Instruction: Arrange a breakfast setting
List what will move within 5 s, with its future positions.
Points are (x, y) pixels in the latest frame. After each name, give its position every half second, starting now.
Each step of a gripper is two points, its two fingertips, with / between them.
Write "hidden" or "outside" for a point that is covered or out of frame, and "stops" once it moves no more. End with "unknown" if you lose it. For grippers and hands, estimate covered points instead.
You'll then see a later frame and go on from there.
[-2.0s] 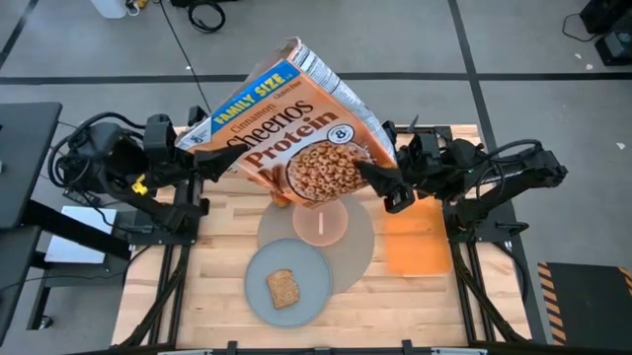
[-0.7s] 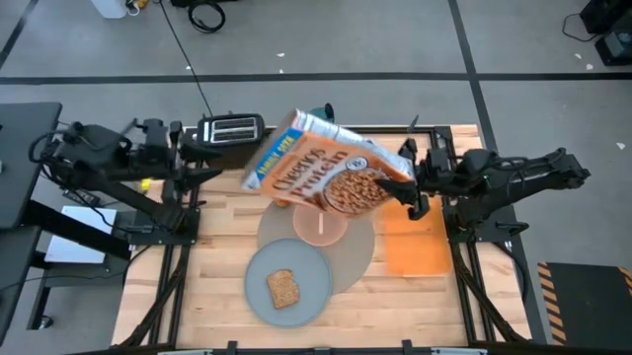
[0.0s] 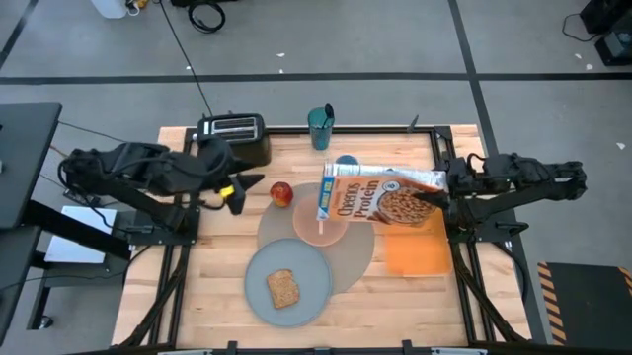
Cheerios cereal box: (381, 194) (371, 200) (350, 199) (341, 204) (338, 203) (340, 201) (342, 203) (339, 191) (342, 192) (345, 196) (354, 198)
robot's left gripper: (257, 166)/(264, 177) (264, 155)/(271, 165) (260, 161)/(266, 173) (258, 169)/(264, 180) stops
robot's right gripper: (412, 196)/(411, 181) (401, 199)/(401, 183) (383, 202)/(381, 184) (376, 205)/(371, 187) (372, 204)/(367, 186) (376, 201)/(370, 183) (379, 206)/(374, 188) (380, 201)/(375, 183) (371, 198)/(368, 180) (376, 203)/(372, 185) (389, 199)/(386, 181)

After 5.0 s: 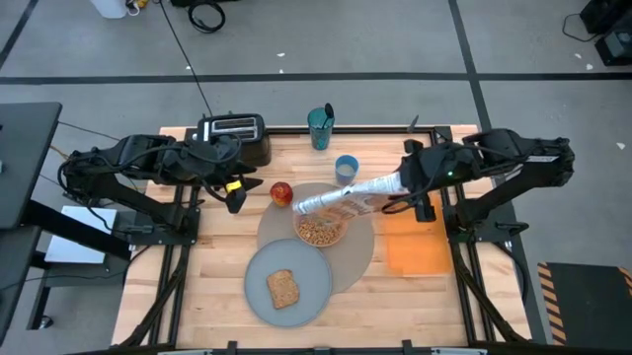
Cheerios cereal box: (354, 198) (374, 200) (394, 191) (402, 168) (407, 143) (388, 132) (367, 134) (353, 144) (306, 188) (251, 255) (194, 298)
robot's left gripper: (257, 170)/(263, 181) (254, 165)/(258, 176) (260, 148)/(262, 161) (260, 141)/(262, 156) (270, 140)/(273, 155) (318, 148)/(323, 176) (344, 153)/(347, 179) (335, 168)/(335, 169) (272, 193)/(272, 194) (233, 235)/(233, 235) (188, 277)/(188, 277)
robot's right gripper: (389, 199)/(386, 181) (403, 199)/(403, 183) (424, 191)/(423, 178) (440, 179)/(436, 166) (462, 159)/(454, 142) (438, 162)/(431, 143) (415, 165)/(410, 145) (401, 180)/(397, 151) (392, 187)/(392, 157) (351, 179)/(358, 144) (285, 187)/(303, 155)

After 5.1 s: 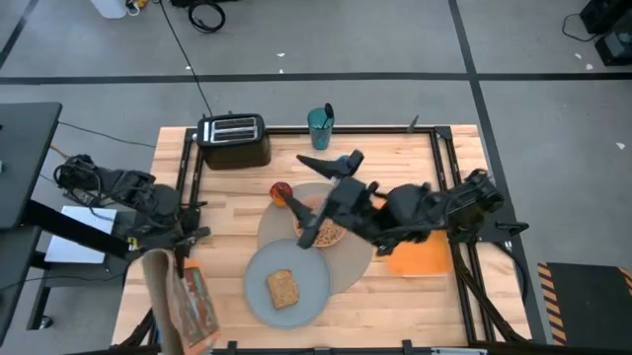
Cheerios cereal box: (183, 306) (190, 311) (199, 315) (199, 316) (199, 315) (197, 308) (195, 300) (198, 295) (200, 293) (203, 290) (204, 289)
robot's left gripper: (182, 279)/(182, 279) (189, 286)/(189, 286) (196, 293)/(196, 293) (196, 292)/(194, 293) (199, 290)/(192, 294) (190, 282)/(174, 289) (178, 276)/(160, 284) (189, 273)/(173, 283) (189, 266)/(165, 281) (188, 256)/(163, 276) (228, 208)/(215, 230)
robot's right gripper: (277, 187)/(297, 156) (262, 191)/(286, 165) (261, 191)/(284, 166) (259, 195)/(281, 171) (258, 197)/(279, 174) (257, 199)/(278, 176) (255, 202)/(275, 178) (254, 203)/(274, 179) (253, 206)/(272, 181) (255, 190)/(276, 168) (292, 122)/(308, 113)

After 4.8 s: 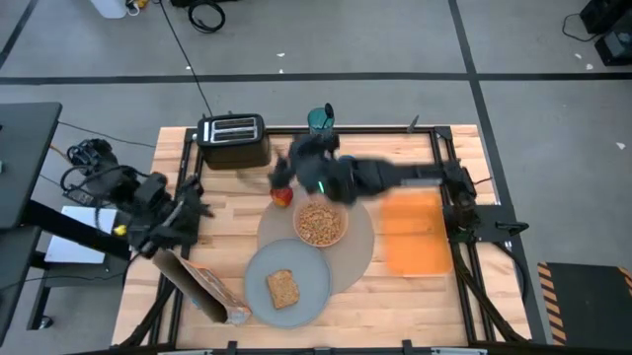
metal spoon: (324, 123) (324, 123) (323, 125) (322, 127) (320, 129) (315, 132) (313, 135) (315, 137) (326, 144) (353, 181) (361, 207)
robot's left gripper: (213, 221)/(195, 245) (235, 162)/(230, 181) (254, 130)/(258, 146) (256, 131)/(260, 146) (256, 130)/(260, 147) (252, 132)/(256, 148) (254, 136)/(257, 154) (249, 136)/(253, 154) (242, 136)/(245, 154) (246, 138)/(250, 155) (253, 138)/(257, 155)
robot's right gripper: (274, 147)/(292, 135) (326, 102)/(340, 97) (326, 107)/(336, 102) (324, 114)/(330, 110) (324, 115)/(327, 112) (319, 117)/(320, 116) (315, 120)/(316, 119) (315, 111)/(316, 110) (338, 94)/(339, 94) (365, 140)/(365, 139) (360, 200)/(360, 199)

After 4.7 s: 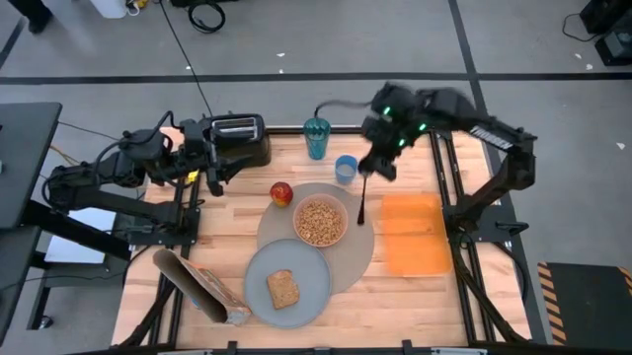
metal spoon: (363, 195) (359, 214) (355, 233) (354, 240) stops
robot's left gripper: (251, 138)/(255, 155) (253, 138)/(257, 155) (252, 137)/(257, 155) (252, 136)/(257, 154) (252, 136)/(257, 154) (252, 136)/(257, 154) (251, 143)/(254, 162) (250, 148)/(252, 167) (252, 165)/(254, 184) (249, 165)/(255, 184) (246, 170)/(252, 187)
robot's right gripper: (363, 166)/(363, 165) (355, 207)/(355, 206) (352, 215)/(352, 215) (353, 219)/(353, 219) (353, 216)/(354, 215) (354, 214)/(356, 210) (352, 209)/(354, 203) (353, 201)/(352, 194) (381, 197)/(381, 197) (391, 196)/(391, 193) (397, 205)/(397, 203)

